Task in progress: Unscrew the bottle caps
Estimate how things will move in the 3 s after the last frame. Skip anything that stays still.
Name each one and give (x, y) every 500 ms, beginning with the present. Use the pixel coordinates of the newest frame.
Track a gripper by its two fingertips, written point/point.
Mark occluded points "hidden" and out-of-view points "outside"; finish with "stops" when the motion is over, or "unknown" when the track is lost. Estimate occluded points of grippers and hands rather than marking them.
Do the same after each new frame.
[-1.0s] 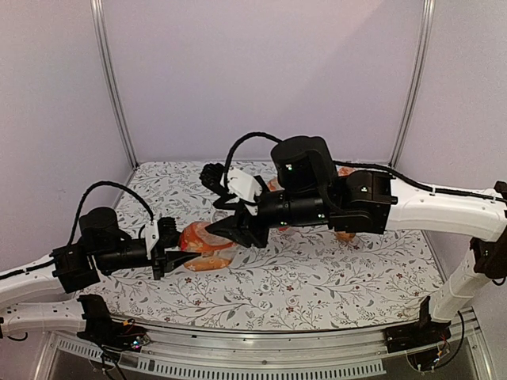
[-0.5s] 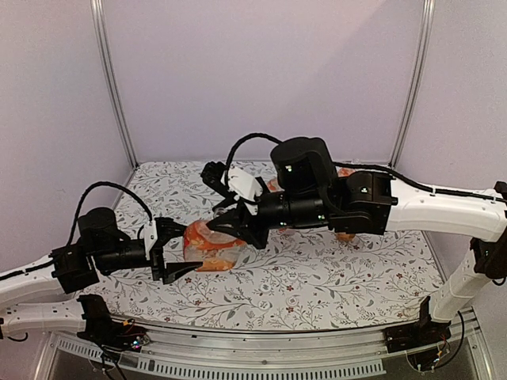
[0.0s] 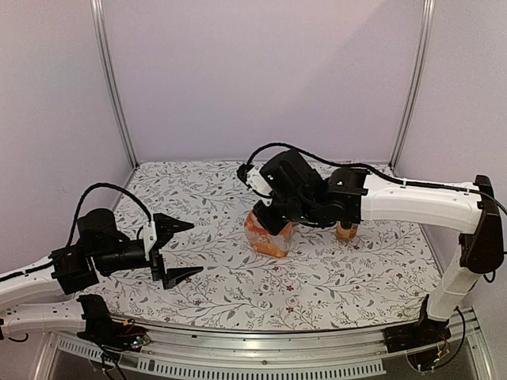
robot's left gripper: (192, 226)/(202, 268) (191, 234)/(202, 273) (191, 234)/(202, 273) (191, 234)/(202, 273) (188, 231)/(200, 269) (113, 186)/(143, 195) (92, 210)/(121, 205)
robot's right gripper: (257, 211)/(263, 205) (262, 214)/(268, 209) (260, 220)/(273, 210) (256, 229)/(281, 206) (253, 209)/(280, 186) (400, 158)/(430, 167) (415, 228)/(442, 240)

